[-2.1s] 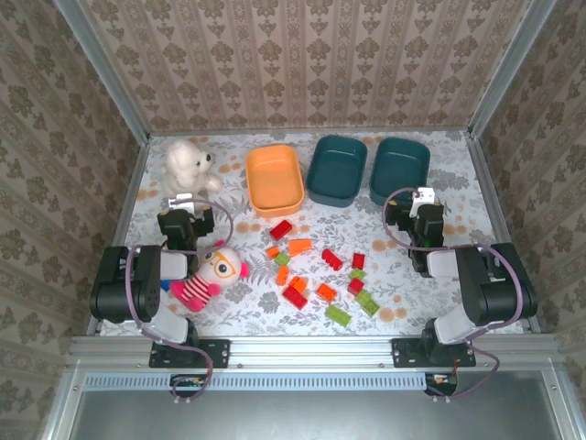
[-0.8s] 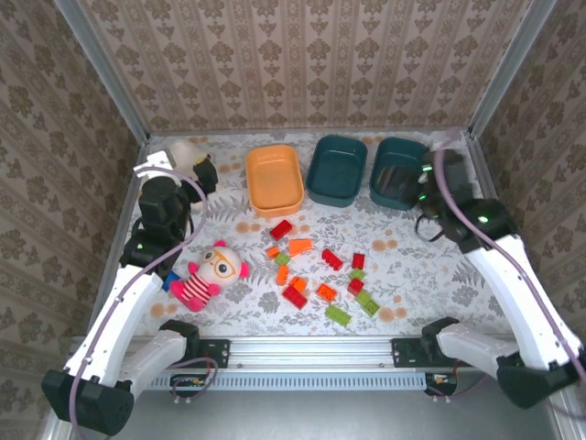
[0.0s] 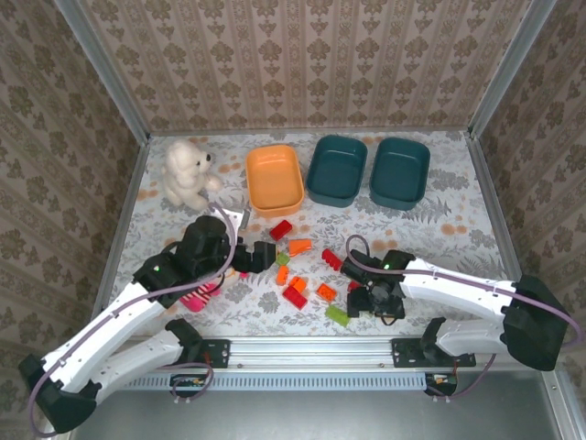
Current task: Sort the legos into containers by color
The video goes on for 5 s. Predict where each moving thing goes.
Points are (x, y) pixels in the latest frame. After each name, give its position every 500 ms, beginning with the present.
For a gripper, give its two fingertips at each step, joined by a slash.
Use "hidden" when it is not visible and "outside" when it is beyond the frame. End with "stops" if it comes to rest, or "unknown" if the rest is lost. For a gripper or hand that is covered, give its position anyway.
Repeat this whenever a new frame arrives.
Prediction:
green square brick: hidden hidden hidden (371, 290) (372, 242) (380, 213) (388, 189) (390, 184) stops
robot's left gripper: (243, 240)/(273, 247) (242, 249)/(269, 259) (242, 252)/(269, 262) (242, 254)/(270, 264) (250, 245)/(278, 253) (266, 195)/(295, 193) (271, 193)/(299, 189) (265, 209)/(293, 207) (264, 256)/(288, 258) (274, 270)/(291, 274) (282, 269)/(288, 270)
robot's right gripper: (357, 314)/(386, 315) (361, 313)/(383, 319) (364, 303)/(382, 310) (366, 304)/(378, 309) (364, 248)/(374, 252) (390, 180)/(398, 184) (386, 177)/(402, 185) (371, 146)/(395, 156) (328, 233)/(349, 236) (330, 257)/(348, 260) (328, 257)/(346, 260)

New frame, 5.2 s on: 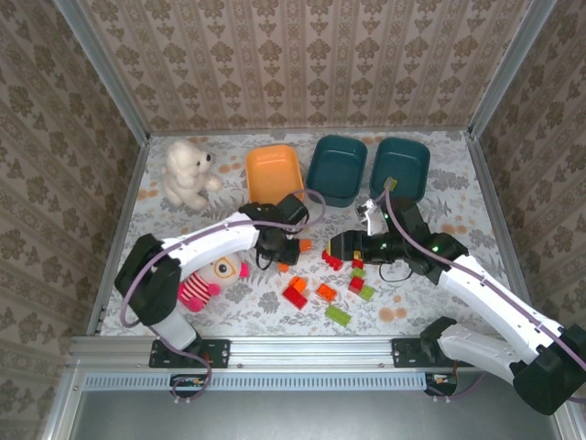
narrow orange brick: (284, 262) (273, 180) (274, 188) (277, 189) hidden (277, 190) hidden hidden hidden hidden (277, 190)
short red brick: (358, 261) (358, 261) (358, 261) (358, 261) (358, 261) (358, 261) (352, 240) (345, 212) (337, 185) (340, 184) (342, 183)
robot's left gripper: (284, 258)/(290, 259) (271, 177)/(277, 176) (272, 186)/(278, 186) (270, 184)/(285, 182) (257, 167)/(277, 162) (262, 236)/(283, 233) (270, 232)/(291, 231) (270, 231)/(292, 230) (257, 199)/(278, 192) (260, 194)/(281, 186) (256, 206)/(276, 200)
robot's right gripper: (327, 249)/(344, 252) (315, 203)/(337, 206) (312, 189)/(339, 195) (324, 210)/(354, 211) (328, 234)/(352, 228) (347, 250)/(370, 248) (347, 254)/(367, 259) (355, 259)/(363, 261) (335, 180)/(344, 181) (335, 182)/(348, 186) (326, 160)/(345, 163)

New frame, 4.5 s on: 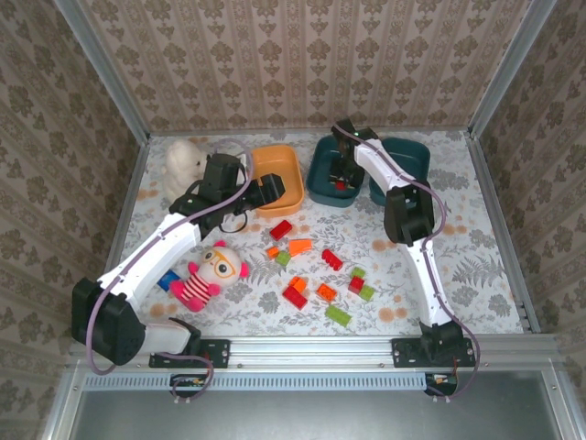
small orange brick: (272, 252) (272, 252) (272, 252) (272, 252) (270, 250) (270, 217) (270, 193) (268, 202) stops
robot's left gripper: (260, 194)/(281, 186) (256, 206)/(276, 199) (261, 249)/(281, 242) (262, 259)/(279, 249) (268, 253)/(275, 248) (261, 200)/(270, 197) (264, 194)/(272, 193) (262, 202)/(275, 201) (260, 190)/(278, 187) (266, 230)/(285, 230) (267, 227)/(288, 230)
robot's right gripper: (335, 182)/(347, 185) (327, 160)/(345, 163) (314, 234)/(336, 232) (316, 240)/(337, 236) (316, 242)/(336, 238) (316, 214)/(338, 212) (316, 193)/(340, 197) (315, 199)/(339, 204) (350, 241)/(376, 247) (357, 281)/(384, 289) (351, 268)/(367, 277)

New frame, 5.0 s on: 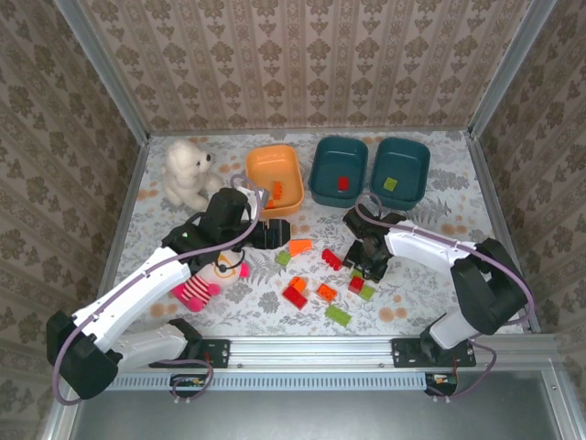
small green brick: (357, 274) (356, 271) (388, 192) (388, 193) (387, 193) hidden (387, 193) (387, 193) (387, 193) (387, 193) hidden
long red brick: hidden hidden (280, 229) (280, 229) (280, 229) (280, 229) hidden (280, 230) (280, 231) (288, 220) (308, 199)
robot's left gripper: (267, 227)/(288, 230) (267, 228)/(288, 231) (285, 206)/(306, 207) (301, 193)/(322, 194) (299, 195)/(320, 196) (270, 211)/(292, 210) (264, 228)/(285, 233) (272, 223)/(290, 230) (274, 228)/(287, 234) (279, 229)/(286, 233) (313, 170)/(321, 172)
robot's right gripper: (351, 268)/(367, 277) (352, 267)/(361, 272) (387, 189)/(395, 193) (381, 192)/(389, 195) (381, 183)/(398, 190) (347, 171)/(371, 173) (335, 248)/(356, 245) (336, 246)/(357, 245) (334, 244)/(355, 243) (336, 238)/(358, 238) (351, 201)/(378, 205)

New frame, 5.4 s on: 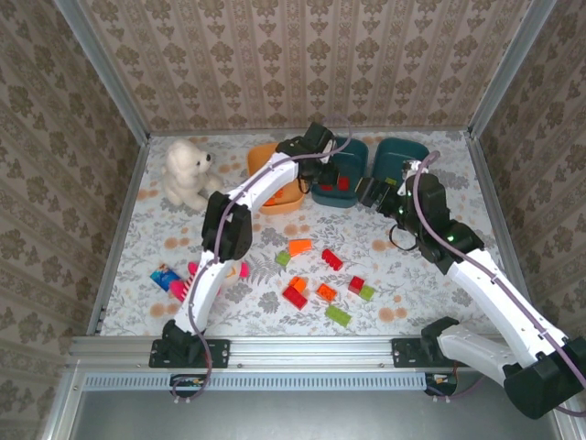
green square brick: (366, 292) (366, 292) (366, 292) (366, 292) (366, 292) (366, 292) hidden (392, 184) (399, 190) stops
robot's left gripper: (325, 180)/(332, 181) (327, 185)/(336, 185) (322, 176)/(337, 175) (292, 189)/(311, 188) (271, 240)/(289, 242) (270, 242)/(288, 243) (274, 239)/(292, 240) (303, 193)/(322, 192) (309, 183)/(328, 181) (308, 183)/(326, 180) (291, 192)/(310, 190)
robot's right gripper: (363, 183)/(390, 193) (368, 183)/(394, 195) (365, 195)/(392, 203) (354, 258)/(380, 259) (357, 300)/(381, 303) (359, 294)/(374, 298) (363, 272)/(373, 275) (389, 185)/(398, 189) (397, 191)/(405, 195) (394, 187)/(409, 194) (376, 161)/(396, 169)

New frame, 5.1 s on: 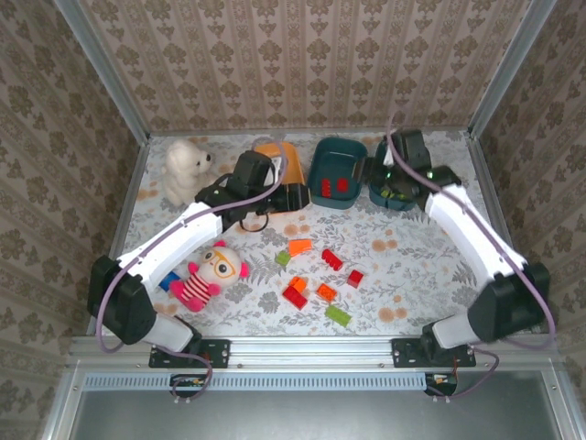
orange sloped brick: (299, 247) (299, 247) (299, 247) hidden (290, 230) (273, 188) (268, 186) stops
robot's left gripper: (288, 199)/(306, 197) (279, 240)/(299, 243) (287, 231)/(303, 247) (296, 242)/(303, 252) (294, 230)/(299, 235) (266, 172)/(274, 173) (262, 186)/(269, 186) (265, 191)/(272, 191) (260, 185)/(276, 184) (250, 193)/(267, 190) (250, 245)/(270, 242)
robot's right gripper: (361, 171)/(382, 176) (342, 250)/(361, 247) (343, 262)/(362, 261) (346, 266)/(365, 265) (345, 260)/(364, 260) (325, 226)/(346, 227) (312, 214)/(334, 217) (315, 211)/(337, 215) (321, 214)/(344, 217) (331, 248)/(353, 244) (326, 267)/(344, 259)

